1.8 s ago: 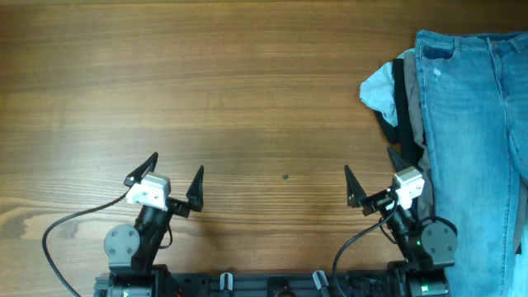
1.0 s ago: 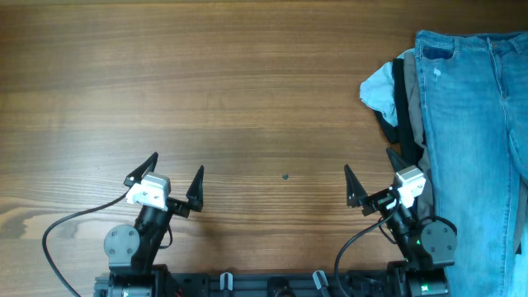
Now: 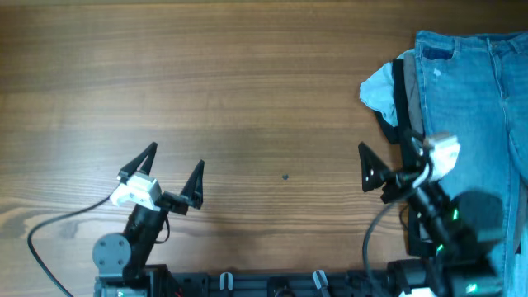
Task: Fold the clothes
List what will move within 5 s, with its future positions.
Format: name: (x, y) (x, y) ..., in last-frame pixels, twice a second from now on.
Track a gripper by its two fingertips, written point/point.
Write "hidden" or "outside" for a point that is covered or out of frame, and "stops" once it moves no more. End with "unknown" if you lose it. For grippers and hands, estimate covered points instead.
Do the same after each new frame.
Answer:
blue jeans: (480, 161) (480, 161) (480, 161) (436, 160) (363, 159) (334, 158) (309, 158) (210, 158) (194, 162) (141, 167) (139, 167)
robot's left gripper: (157, 144)/(200, 161) (154, 78)/(194, 72) (156, 75)/(196, 69) (156, 75)/(196, 69) (46, 62)/(105, 52) (175, 64)/(205, 63) (202, 95)/(203, 95) (33, 141)/(34, 139) (148, 102)/(148, 102) (39, 137)/(40, 137) (49, 86)/(60, 78)
robot's right gripper: (361, 144)/(404, 130) (376, 65)/(418, 74) (415, 93)/(433, 103) (448, 73)/(449, 73) (202, 128)/(221, 114) (354, 70)/(388, 78) (346, 75)/(379, 84) (344, 77)/(377, 86) (339, 86)/(370, 95) (339, 83)/(366, 91) (305, 94)/(331, 99)

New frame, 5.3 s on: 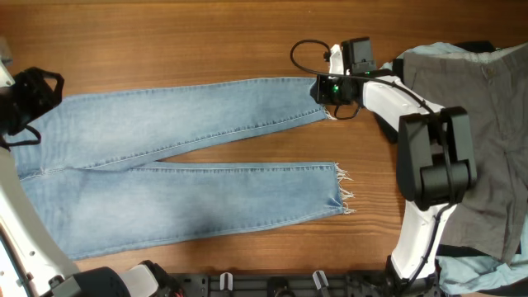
blue jeans: (139, 167) (191, 139) (196, 142) (196, 142) (195, 141) (193, 139) (196, 139) (200, 140) (173, 144) stops
robot's left gripper: (46, 87)/(61, 78) (50, 94)/(66, 84) (32, 119)/(51, 105) outside outside (33, 236)/(37, 213) (39, 225)/(40, 224) outside (13, 170)/(14, 169) (18, 184)/(18, 183) (4, 181)/(6, 178)
robot's right gripper: (312, 93)/(316, 93) (357, 27)/(361, 27) (364, 63)/(395, 83) (359, 176)/(380, 192) (371, 185)/(374, 188) (369, 163)/(370, 163) (375, 153)/(376, 154) (412, 71)/(413, 72) (346, 56)/(347, 57) (326, 57)/(351, 65) (308, 46)/(311, 49)

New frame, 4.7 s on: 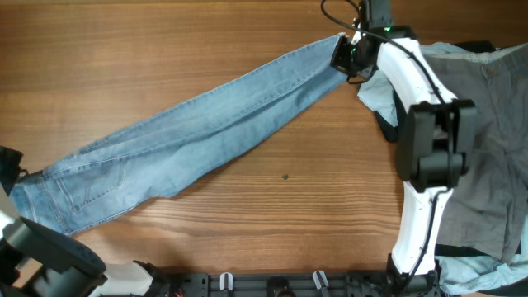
blue jeans: (172, 144) (172, 144) (175, 147) (178, 150) (182, 155) (186, 156) (184, 157) (184, 159) (183, 160) (182, 160) (183, 138)
robot's left gripper: (7, 180)/(8, 179) (10, 184)/(11, 182) (4, 215)/(6, 209) (18, 234)/(18, 233) (29, 235)/(29, 235) (64, 227)/(64, 227) (39, 229)/(39, 228) (23, 219)/(27, 189) (24, 234)/(35, 194) (62, 230)/(62, 230) (35, 148)/(40, 138)
robot's right gripper: (338, 65)/(338, 65) (320, 68)/(321, 69) (329, 74)/(330, 75) (331, 75)/(331, 75) (332, 75)/(332, 75) (332, 75)/(333, 76) (333, 75)/(334, 75) (325, 70)/(341, 75) (329, 76)/(348, 82) (329, 76)/(348, 82) (315, 85)/(332, 89)

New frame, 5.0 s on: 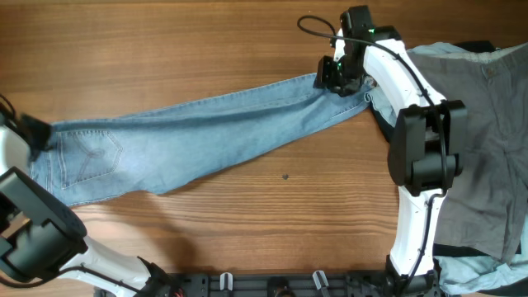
blue jeans: (183, 138) (183, 139) (183, 141) (174, 148) (167, 154) (169, 148) (169, 140) (169, 149) (168, 152) (179, 150) (239, 136)
robot's left gripper: (35, 148)/(40, 138) (41, 148)/(58, 125) (77, 173)/(89, 159) (44, 201)/(50, 187) (70, 169)/(74, 157) (141, 142)/(155, 134) (118, 135)/(136, 126) (118, 135)/(136, 126) (115, 136)/(134, 126) (104, 127)/(126, 117) (106, 129)/(127, 119)
robot's right gripper: (315, 85)/(332, 89) (359, 67)/(375, 70) (372, 67)/(372, 67) (333, 95)/(334, 96) (314, 72)/(326, 73) (344, 102)/(356, 106) (333, 56)/(333, 56) (340, 77)/(340, 77) (335, 108)/(361, 118) (348, 105)/(367, 115) (331, 100)/(332, 100)

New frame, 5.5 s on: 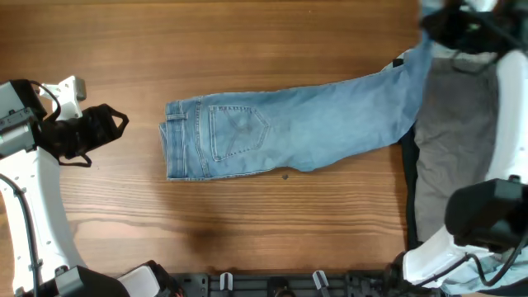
blue jeans: (299, 122) (257, 130) (261, 132) (261, 132) (261, 132) (261, 132) (261, 129) (262, 124) (262, 118) stops
robot's left gripper: (105, 129)/(127, 119) (104, 128)/(127, 118) (104, 129)/(127, 118) (157, 112)/(164, 111) (236, 119)/(240, 119) (232, 125)/(245, 121) (222, 128)/(239, 122) (176, 97)/(196, 89) (174, 103)/(195, 94) (220, 125)/(220, 125) (231, 133)/(231, 133)
robot's right gripper: (416, 23)/(416, 23) (225, 84)/(225, 84) (181, 138)/(199, 128) (316, 85)/(331, 88) (321, 116)/(342, 122) (342, 118)/(360, 126) (339, 124)/(340, 124) (332, 74)/(333, 74) (257, 109)/(258, 109) (272, 94)/(273, 94) (233, 136)/(240, 132)

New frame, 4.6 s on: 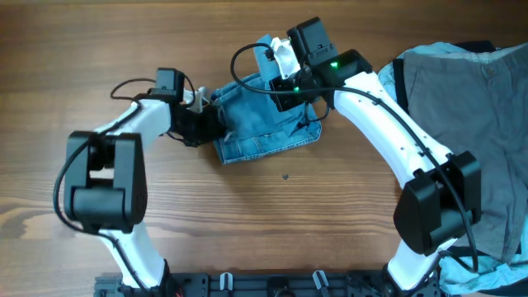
blue jeans: (266, 114) (261, 117) (255, 123) (251, 127) (253, 127) (248, 126) (216, 116) (196, 109) (198, 107) (186, 100) (127, 83)
robot's left gripper: (227, 132)/(227, 132) (231, 133)/(231, 133) (186, 130)/(191, 125) (222, 122)/(223, 121) (221, 114)/(226, 113) (224, 163)/(230, 160) (152, 111)/(164, 102) (134, 135)/(160, 113) (175, 142)/(189, 117) (187, 122)/(187, 121) (100, 89)/(100, 88)
robot's right gripper: (272, 96)/(274, 95) (224, 141)/(242, 131) (271, 108)/(271, 108) (266, 144)/(267, 145) (291, 107)/(296, 108) (320, 99)/(325, 101) (262, 94)/(267, 93) (237, 113)/(242, 113) (237, 114)/(241, 114) (235, 117)/(238, 118) (255, 113)/(262, 115)

